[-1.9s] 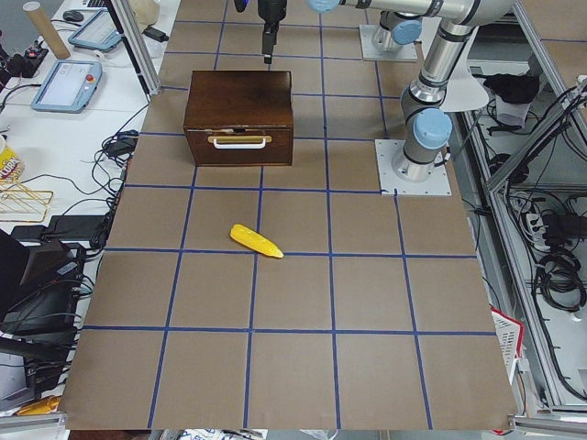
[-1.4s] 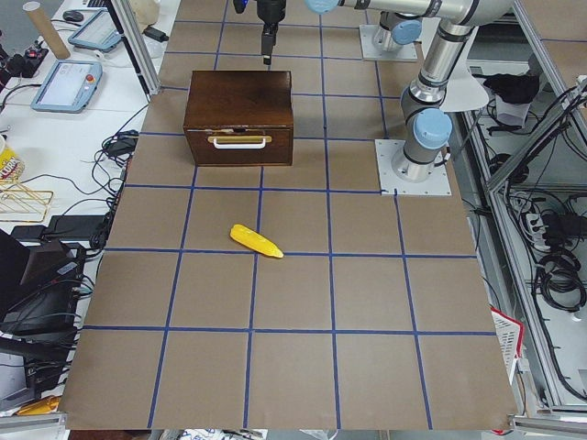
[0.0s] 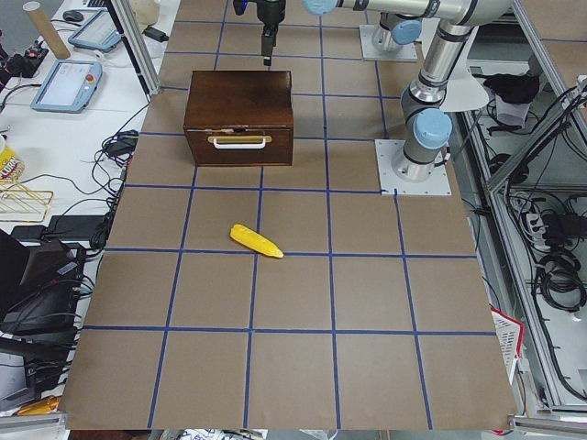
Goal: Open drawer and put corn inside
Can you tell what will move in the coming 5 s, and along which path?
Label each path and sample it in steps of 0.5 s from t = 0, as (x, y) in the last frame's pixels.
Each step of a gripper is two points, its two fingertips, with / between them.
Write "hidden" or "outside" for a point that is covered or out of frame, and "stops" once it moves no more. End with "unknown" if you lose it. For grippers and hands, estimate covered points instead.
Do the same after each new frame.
robot's left gripper: (268, 66)/(272, 48) (263, 70)/(268, 52) (242, 98)/(246, 78) (224, 137)/(229, 115) (221, 161)/(226, 138) (225, 171)/(228, 146) (228, 170)/(231, 145) (234, 170)/(238, 145) (238, 167)/(241, 142) stops

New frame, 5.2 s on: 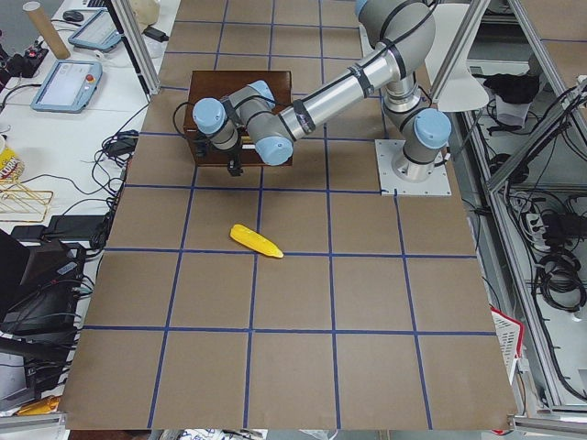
wooden drawer with white handle: (239, 129) (239, 134) (239, 138) (239, 143) (239, 148) (239, 153) (239, 156) stops
robot's left gripper: (241, 171)/(241, 147) (239, 173)/(239, 148) (239, 181)/(237, 156) (240, 188)/(238, 163) (239, 193)/(237, 168) (239, 201)/(238, 175) (239, 205)/(238, 180) (236, 206)/(237, 180) (231, 210)/(234, 184) (232, 229)/(240, 204) (240, 238)/(250, 214)

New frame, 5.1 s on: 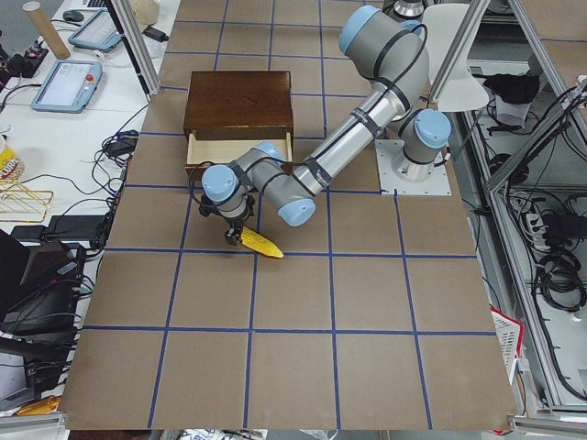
yellow corn cob: (255, 241) (255, 241) (255, 241) (255, 242) (254, 239) (245, 214) (237, 190) (232, 168) (234, 150) (237, 142) (241, 146)
robot's left gripper: (240, 240)/(251, 216) (244, 248)/(254, 224) (244, 250)/(253, 228) (246, 246)/(251, 234) (247, 243)/(250, 237) (240, 235)/(243, 229) (226, 206)/(230, 200) (220, 162)/(222, 156) (222, 145)/(222, 139) (230, 148)/(230, 142) (234, 153)/(234, 146)

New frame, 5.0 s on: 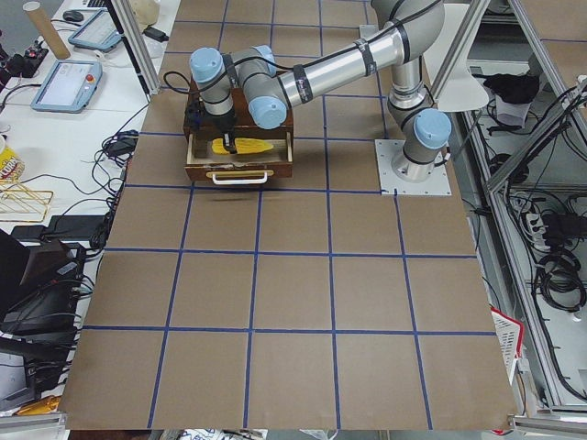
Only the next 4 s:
yellow corn cob: (241, 146) (237, 156) stops
robot's left gripper: (234, 153)/(234, 146) (234, 159)/(233, 144) (233, 158)/(231, 137) (232, 128)/(232, 106) (245, 79)/(247, 60) (272, 58)/(273, 40) (273, 63)/(274, 45) (268, 63)/(269, 45) (268, 63)/(269, 44)

